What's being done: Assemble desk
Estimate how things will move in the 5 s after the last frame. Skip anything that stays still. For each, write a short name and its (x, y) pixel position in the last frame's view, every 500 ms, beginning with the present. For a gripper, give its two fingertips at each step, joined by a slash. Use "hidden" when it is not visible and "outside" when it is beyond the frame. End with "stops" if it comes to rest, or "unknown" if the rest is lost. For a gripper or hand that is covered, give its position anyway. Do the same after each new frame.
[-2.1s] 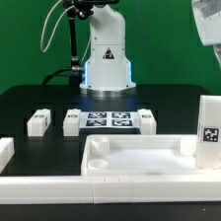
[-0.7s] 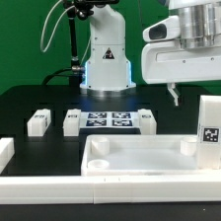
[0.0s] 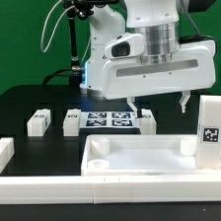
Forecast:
white desk leg: (147, 122) (147, 122) (147, 122) (147, 122) (147, 122) (147, 122) (145, 115) (141, 96) (136, 78) (120, 79) (103, 79)
gripper: (144, 116)/(179, 112) (145, 115)/(178, 110) (136, 119)/(167, 115) (135, 124)/(166, 121) (135, 125)/(160, 123) (141, 124)/(154, 123) (141, 112)/(155, 111) (130, 93)/(144, 92) (123, 69)/(140, 65) (108, 66)/(126, 63) (82, 47)/(102, 46)

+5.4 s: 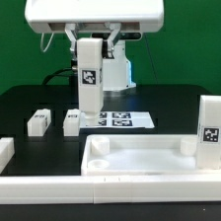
white desk leg: (90, 80) (97, 100) (96, 115) (98, 125) (100, 129) (103, 131) (105, 131) (105, 131) (104, 131) (100, 130) (98, 130)
gripper: (83, 57)/(103, 57) (87, 77)/(107, 77) (86, 89)/(106, 89) (87, 99)/(108, 99) (92, 106)/(112, 107) (84, 107)/(121, 109) (80, 108)/(125, 110) (78, 103)/(125, 101) (79, 113)/(125, 107) (77, 114)/(116, 111) (87, 113)/(104, 113)

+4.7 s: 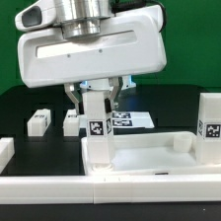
white desk leg: (99, 130) (98, 130) (100, 131) (104, 132) (106, 132) (104, 132) stops
white desk tabletop: (150, 155) (153, 156) (155, 158) stops
white desk leg: (211, 129) (213, 130) (216, 132) stops
gripper: (87, 113)/(106, 112) (88, 114)/(100, 114) (91, 114)/(97, 115) (86, 113)/(125, 111) (83, 116)/(129, 112) (94, 115)/(115, 114) (99, 113)/(114, 115) (107, 115)/(114, 119) (88, 117)/(128, 116) (78, 117)/(125, 113) (92, 116)/(113, 114)

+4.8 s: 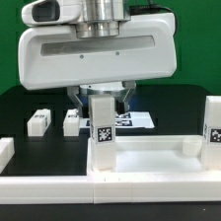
gripper: (83, 117)/(121, 113) (92, 115)/(112, 115) (97, 114)/(105, 118) (98, 114)/(115, 119) (92, 117)/(136, 117) (83, 120)/(129, 115) (93, 118)/(114, 117) (103, 116)/(114, 119) (103, 117)/(111, 122) (91, 119)/(131, 120) (75, 121)/(123, 118)

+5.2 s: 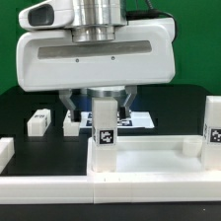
white desk leg: (105, 135) (103, 134) (103, 134) (104, 135) (104, 135) (104, 135) (102, 134) (100, 133) (99, 132) stops
white desk tabletop: (156, 159) (156, 159) (155, 158) (155, 158) (155, 159) (155, 159) (155, 157) (154, 157) (152, 157) stops
white desk leg: (216, 133) (216, 133) (216, 132) (216, 133) (216, 133) (216, 133) (215, 133) (213, 133) (211, 132) stops
gripper: (79, 121)/(120, 118) (89, 119)/(108, 120) (93, 117)/(97, 121) (92, 117)/(100, 124) (84, 118)/(119, 120) (88, 121)/(125, 119) (93, 120)/(112, 121) (88, 118)/(107, 120) (81, 109)/(118, 112) (86, 92)/(129, 94) (102, 84)/(139, 87)

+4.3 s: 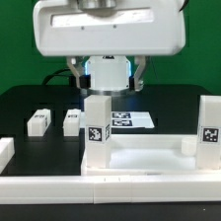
white desk leg: (98, 132) (98, 132) (98, 132) (98, 132) (98, 132) (98, 132) (98, 132) (101, 133) (103, 134) (104, 135) (105, 134)
white desk leg: (210, 132) (210, 132) (210, 132) (210, 132) (210, 132) (210, 132) (210, 132) (212, 132) (214, 132) (215, 132) (208, 126)
gripper: (88, 88)/(131, 89) (88, 91)/(130, 93) (119, 91)/(147, 93) (123, 93)/(152, 95) (131, 105)/(150, 112) (131, 105)/(149, 111) (137, 130)/(147, 143) (139, 137)/(148, 148) (142, 141)/(144, 143) (142, 141)/(143, 143) (141, 141)/(142, 143)

